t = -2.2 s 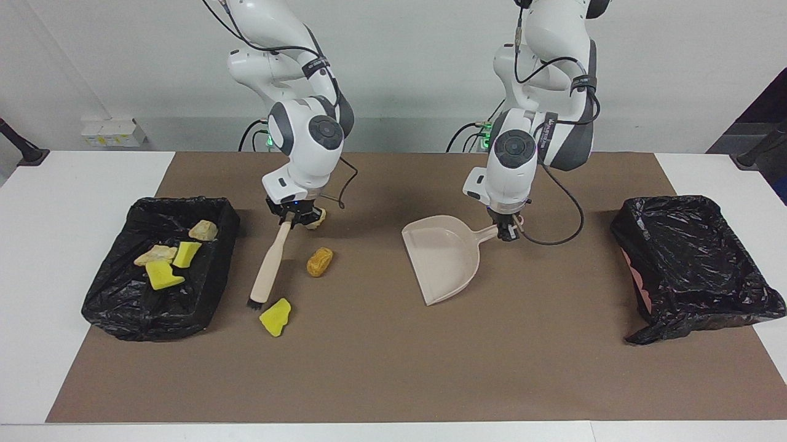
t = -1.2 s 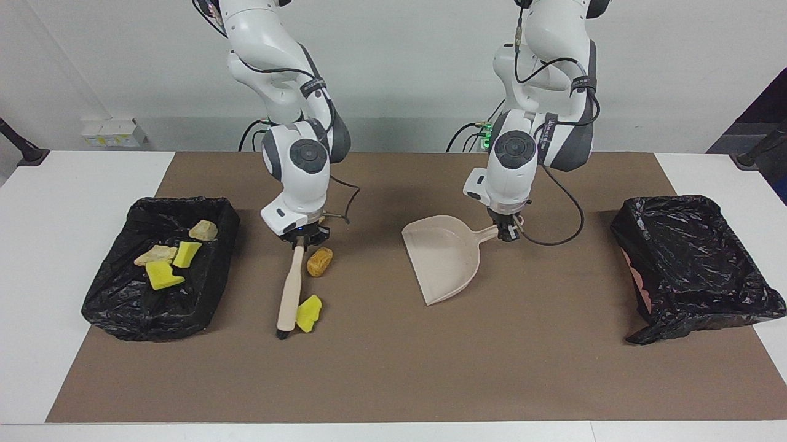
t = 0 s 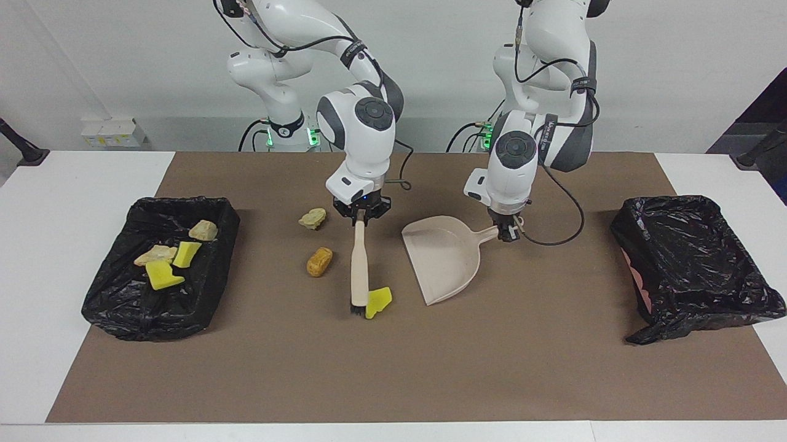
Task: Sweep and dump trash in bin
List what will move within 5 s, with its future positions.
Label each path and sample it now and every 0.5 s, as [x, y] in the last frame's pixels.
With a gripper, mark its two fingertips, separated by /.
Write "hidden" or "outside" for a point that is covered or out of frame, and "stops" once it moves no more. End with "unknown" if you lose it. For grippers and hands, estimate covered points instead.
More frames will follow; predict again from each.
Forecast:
beige hand brush: [359, 264] [333, 266] [295, 258] [292, 255] [345, 258] [393, 252] [413, 229] [394, 225] [356, 224] [331, 218] [289, 207]
yellow sponge piece: [378, 301] [371, 300] [371, 300] [371, 300] [378, 300] [420, 295] [453, 274] stops
golden brown nugget: [320, 262] [320, 262] [320, 262] [327, 261] [360, 257] [403, 242] [415, 232] stops
robot's right gripper: [355, 224]/[364, 224] [324, 222]/[334, 223] [289, 212]/[299, 213] [318, 216]/[327, 217] [353, 226]/[362, 225] [402, 203]/[410, 201] [405, 190]/[414, 188] [364, 186]/[373, 185] [329, 181]/[338, 181] [289, 172]/[298, 173] [291, 158]/[300, 160]

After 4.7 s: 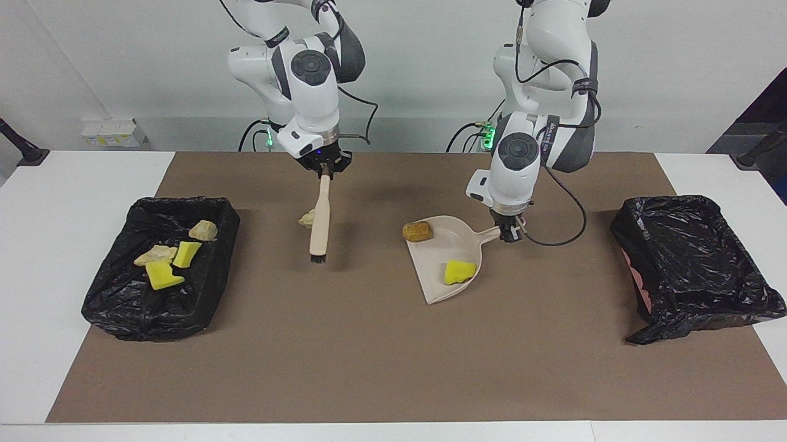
beige hand brush: [321, 216] [275, 201] [306, 195] [350, 229] [387, 231] [430, 215] [417, 203] [410, 172] [414, 172] [424, 167] [423, 169]
golden brown nugget: [418, 231] [418, 231] [418, 231] [418, 231] [423, 231] [449, 234] [449, 235] [449, 235] [449, 235] [449, 235] [454, 241]
pale bread scrap: [312, 219] [312, 219] [319, 223] [360, 246] [398, 251] [432, 245] [433, 247] [433, 247] [433, 247] [433, 247] [439, 253]
robot's right gripper: [282, 169]/[291, 171] [308, 152]/[317, 154] [330, 168]/[339, 170] [355, 195]/[364, 196] [402, 191]/[410, 190] [424, 181]/[433, 179] [409, 163]/[418, 162] [404, 138]/[412, 138] [408, 140]/[416, 139] [421, 137]/[429, 137] [420, 141]/[428, 141]

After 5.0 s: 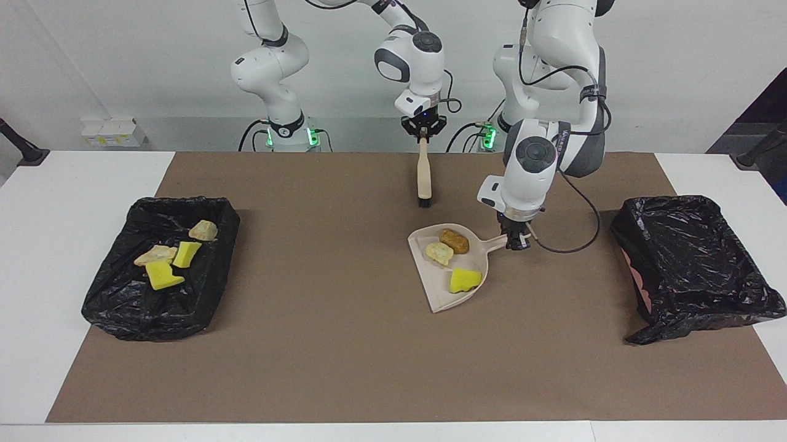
beige dustpan: [451, 264] [464, 265] [500, 263] [543, 255] [642, 239] [681, 238] [735, 241] [750, 242] [768, 230] [783, 220] [777, 213]
yellow sponge piece: [465, 280] [478, 282] [515, 282] [559, 275] [660, 259] [703, 257] [755, 259] [758, 263] [755, 255] [747, 256] [722, 269]
golden brown nugget: [454, 241] [467, 242] [501, 239] [543, 231] [635, 214] [670, 212] [710, 215] [699, 227] [685, 243] stops
pale bread scrap: [439, 253] [452, 254] [486, 251] [527, 244] [623, 227] [660, 226] [695, 234] [682, 248] [668, 260] stops
robot's left gripper: [505, 238]/[510, 247] [529, 243]/[534, 253] [567, 238]/[572, 248] [640, 224]/[648, 235] [712, 213]/[722, 224] [785, 198]/outside outside outside outside outside outside
robot's right gripper: [420, 141]/[428, 141] [415, 144]/[429, 144] [413, 151]/[435, 151] [378, 144]/[410, 149] [307, 133]/[342, 139] [249, 136]/[290, 142] [228, 139]/[269, 146] [213, 143]/[254, 150] [206, 143]/[248, 152] stops

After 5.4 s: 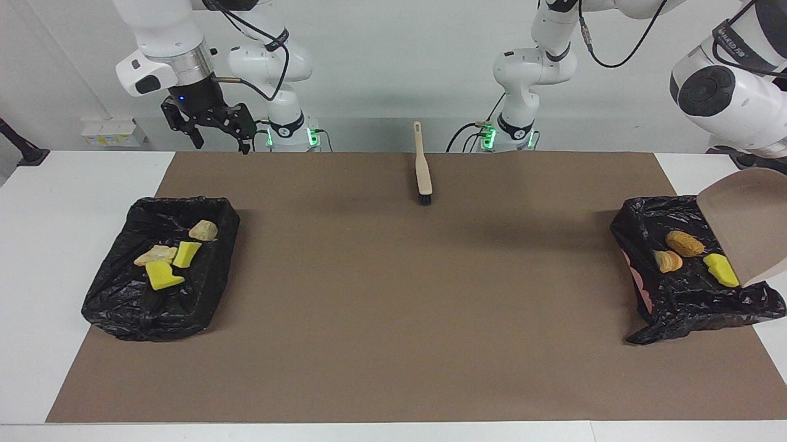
beige dustpan: [756, 222] [705, 236] [628, 257] [555, 290] [502, 299] [450, 304] stops
robot's left gripper: outside [746, 198]/[756, 209] [654, 224]/[665, 233] [567, 234]/[579, 241] [490, 237]/[502, 240] [443, 245]/[455, 247] [441, 246]/[457, 248] [466, 243]/[501, 244] [541, 237]/[579, 240] [595, 195]/[638, 200] [593, 168]/[636, 173]

